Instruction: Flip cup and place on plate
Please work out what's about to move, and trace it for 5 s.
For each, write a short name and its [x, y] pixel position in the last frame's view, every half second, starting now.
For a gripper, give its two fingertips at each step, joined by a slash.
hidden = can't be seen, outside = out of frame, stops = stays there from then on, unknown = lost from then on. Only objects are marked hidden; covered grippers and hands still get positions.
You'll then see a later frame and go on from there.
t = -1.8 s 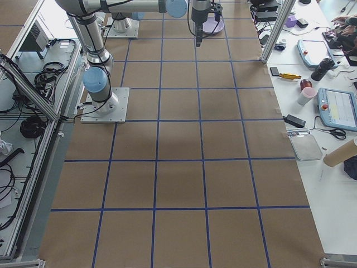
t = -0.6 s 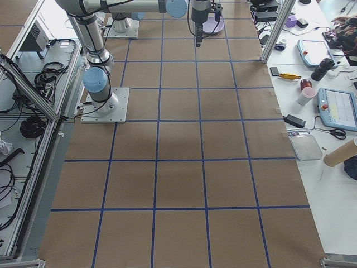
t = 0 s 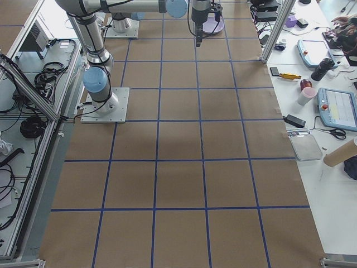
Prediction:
light blue cup: hidden hidden hidden hidden hidden [210, 10] [210, 17] [209, 20] [209, 22] stops
right gripper: outside outside outside outside outside [209, 11]/[211, 7] [208, 18]/[211, 14] [208, 20]/[211, 16] [208, 22]/[210, 18] outside outside

